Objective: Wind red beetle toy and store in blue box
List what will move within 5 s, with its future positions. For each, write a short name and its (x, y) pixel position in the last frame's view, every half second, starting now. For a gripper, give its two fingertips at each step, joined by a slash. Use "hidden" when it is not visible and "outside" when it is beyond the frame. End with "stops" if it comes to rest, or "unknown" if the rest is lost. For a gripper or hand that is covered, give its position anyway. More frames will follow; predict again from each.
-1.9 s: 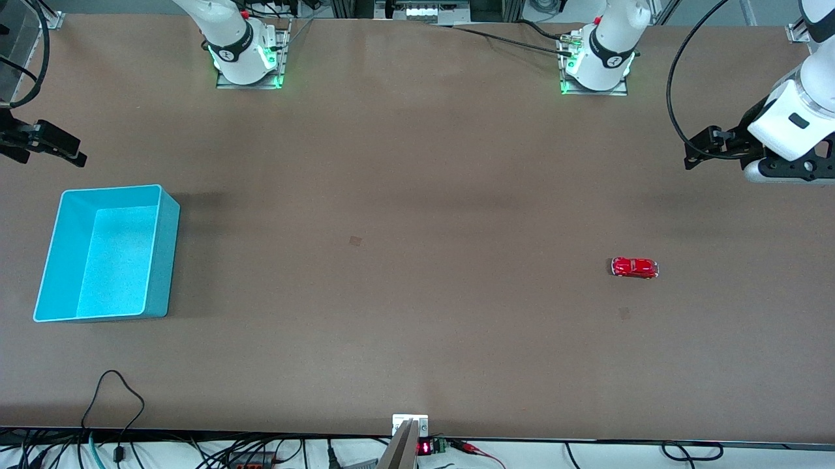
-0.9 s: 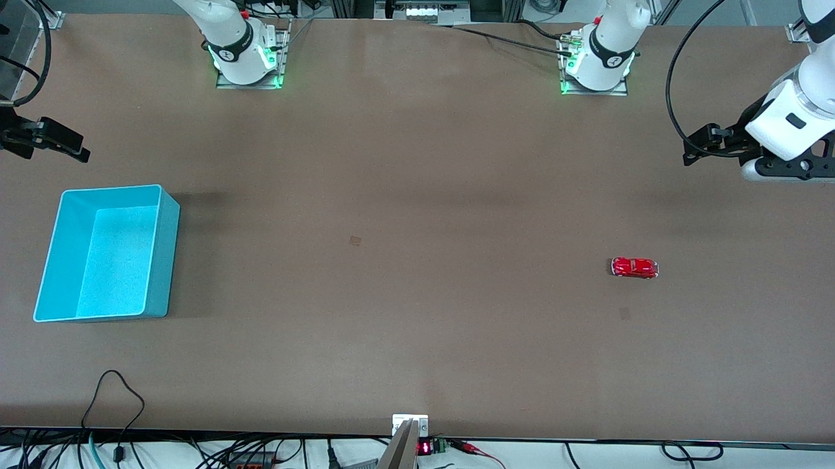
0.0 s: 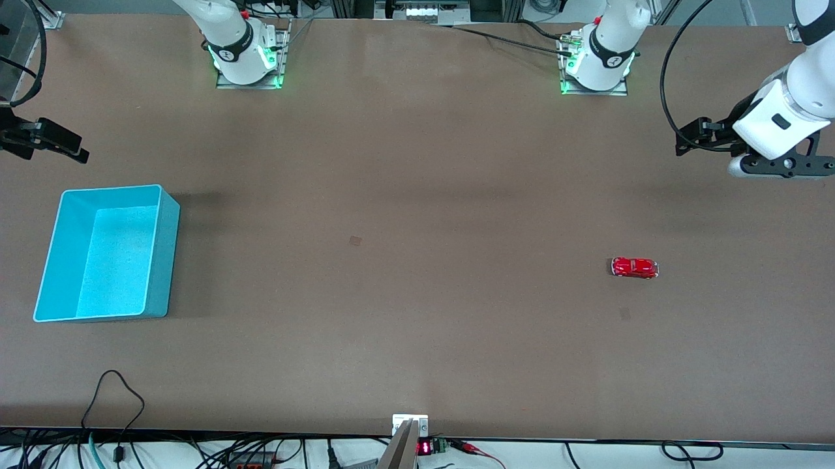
red beetle toy car: (634, 267) (634, 267) (634, 267) (634, 267) (634, 267) (634, 267) (635, 268) (637, 268) (644, 268) (670, 268) (685, 268)
robot's left gripper: (679, 150)/(729, 151) (666, 121)/(712, 127) (660, 120)/(696, 145) (664, 169)/(690, 202) (648, 228)/(661, 263) (637, 247)/(643, 279) (635, 259)/(638, 275) (636, 261)/(638, 275) (640, 261)/(643, 275) (677, 260)/(681, 274) (697, 259)/(701, 274)

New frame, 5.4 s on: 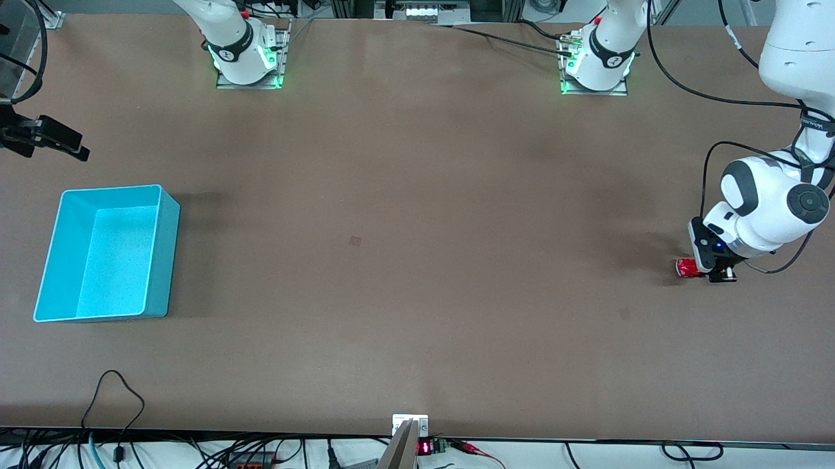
red beetle toy car: (698, 268) (622, 267) (443, 263) (268, 258) (211, 254) (203, 253) stops
robot's left gripper: (698, 256)/(703, 275) (715, 230)/(723, 264) (743, 209)/(749, 247) (795, 183)/(811, 225) (788, 173)/(811, 213) (763, 161)/(794, 196) (709, 142)/(754, 165) (705, 171)/(759, 169) (696, 168)/(747, 165) stops
robot's right gripper: (34, 153)/(84, 156) (34, 153)/(84, 156) (34, 153)/(84, 156) (34, 153)/(84, 156) (34, 153)/(84, 156) (34, 154)/(84, 158) (36, 162)/(85, 167) (72, 185)/(117, 188) (142, 229)/(184, 225) (151, 250)/(189, 234) (156, 261)/(191, 241)

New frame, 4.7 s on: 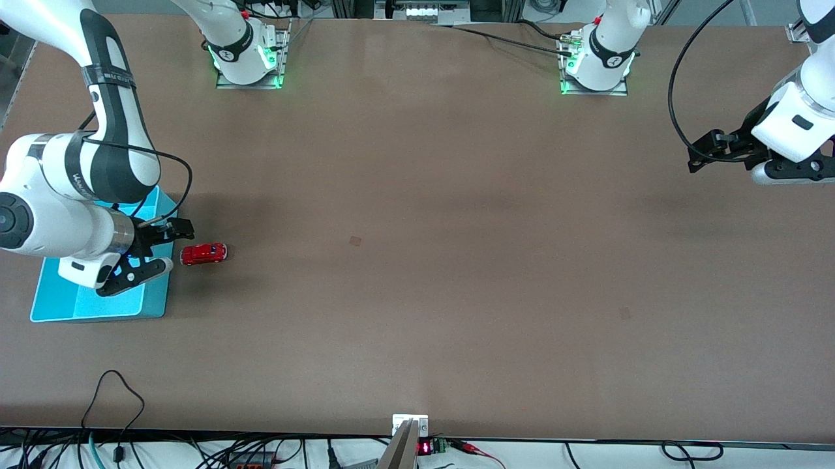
red beetle toy car: (203, 253) (203, 253) (203, 253) (203, 253) (203, 253) (204, 253) (204, 254) (210, 263) (176, 278) (103, 273) (117, 261)
robot's right gripper: (151, 251)/(189, 235) (158, 267)/(190, 243) (172, 268)/(190, 236) (190, 268)/(198, 234) (203, 262)/(204, 229) (203, 263)/(205, 232) (205, 259)/(206, 243) (208, 272)/(212, 255) (167, 285)/(182, 271) (96, 272)/(115, 267) (108, 258)/(124, 259)

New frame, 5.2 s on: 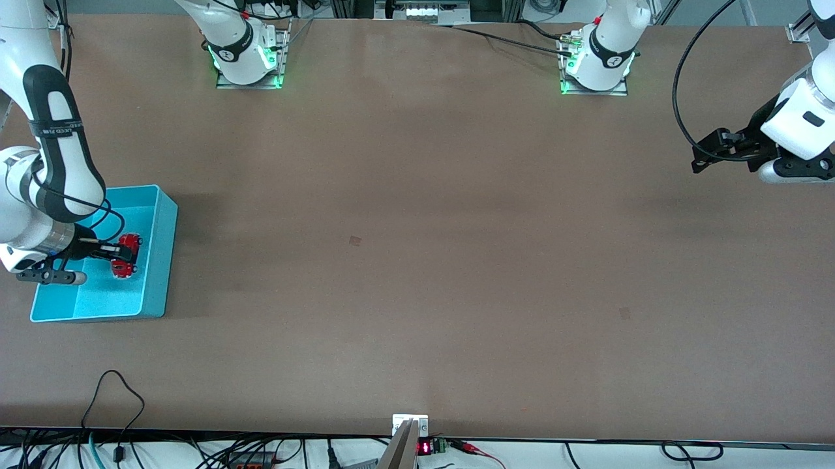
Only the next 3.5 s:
robot's right gripper: (117, 258)/(132, 259) (122, 265)/(137, 266) (120, 265)/(145, 266) (102, 268)/(135, 269) (61, 257)/(102, 255) (39, 220)/(86, 222) (14, 198)/(63, 202) (28, 170)/(77, 174)

